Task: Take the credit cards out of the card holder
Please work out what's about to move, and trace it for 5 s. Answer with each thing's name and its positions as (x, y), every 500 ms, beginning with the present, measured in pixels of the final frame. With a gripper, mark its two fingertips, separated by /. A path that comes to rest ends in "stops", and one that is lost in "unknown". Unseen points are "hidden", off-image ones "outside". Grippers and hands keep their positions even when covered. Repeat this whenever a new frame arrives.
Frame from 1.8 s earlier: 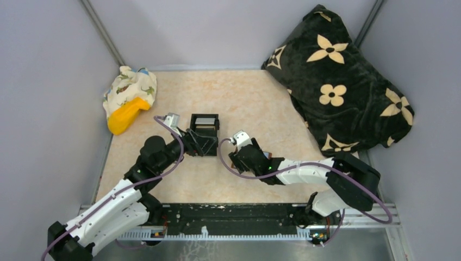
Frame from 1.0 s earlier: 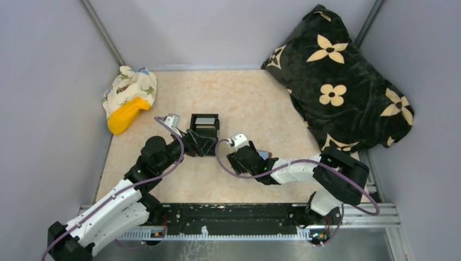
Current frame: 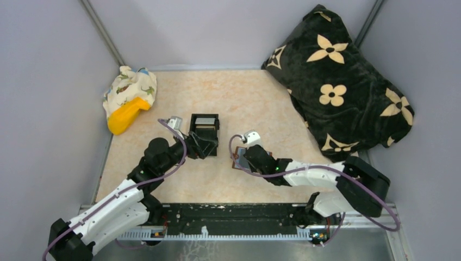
robot's left gripper: (205, 140)/(217, 142) (231, 154)/(241, 156) (238, 159)/(247, 160) (238, 161)/(247, 162) (244, 162)/(253, 163) (247, 162)/(254, 162) (251, 163)/(257, 162) (256, 161)/(262, 161) (263, 160)/(267, 160) (262, 160)/(268, 159) (256, 161)/(263, 160)
robot's right gripper: (251, 158)/(251, 158) (259, 162)/(259, 162) (259, 165)/(259, 165) (259, 165)/(259, 165) (259, 166)/(259, 166) (259, 165)/(259, 165) (262, 164)/(262, 164) (259, 165)/(259, 165) (265, 163)/(265, 163) (275, 163)/(275, 163) (270, 164)/(270, 164)

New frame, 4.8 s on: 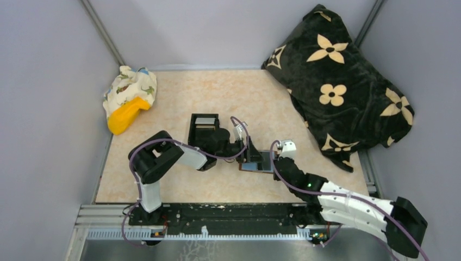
black credit card: (264, 161) (264, 161) (264, 161) (264, 162) (264, 162) (264, 161) (263, 161) (258, 161) (248, 153) (235, 140) (221, 127)
robot's left gripper: (260, 160)/(266, 160) (254, 161)/(261, 160) (255, 160)/(262, 160) (253, 161)/(262, 160) (256, 158)/(264, 157) (258, 160)/(262, 158) (259, 161)/(260, 160) (258, 162)/(258, 162) (248, 156)/(248, 156) (235, 136)/(235, 136) (215, 130)/(215, 130)
robot's right gripper: (274, 165)/(274, 165) (268, 163)/(268, 163) (268, 164)/(268, 164) (268, 165)/(268, 165) (268, 165)/(268, 165) (268, 165)/(268, 165) (267, 165)/(267, 165) (267, 165)/(267, 165) (267, 166)/(267, 166) (264, 161)/(264, 161) (249, 146)/(256, 143)

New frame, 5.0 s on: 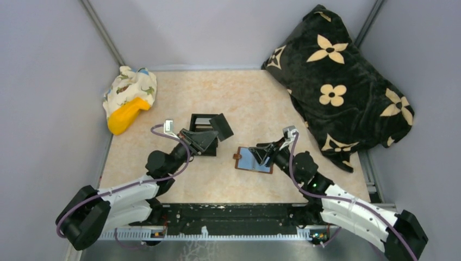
black credit card: (222, 127) (218, 126) (217, 127) (217, 127) (217, 126) (212, 115) (208, 127) (205, 134) stops
robot's left gripper: (217, 130)/(217, 130) (210, 131)/(210, 131) (213, 133)/(213, 133) (214, 132)/(214, 132) (214, 131)/(214, 132) (194, 136)/(196, 140) (194, 138)/(197, 139) (192, 137)/(202, 140) stops
robot's right gripper: (250, 147)/(257, 144) (235, 135)/(240, 130) (226, 134)/(230, 130) (226, 134)/(227, 133) (226, 133)/(226, 133) (227, 115)/(227, 115) (216, 131)/(216, 131) (207, 132)/(207, 132) (208, 135)/(208, 135) stops

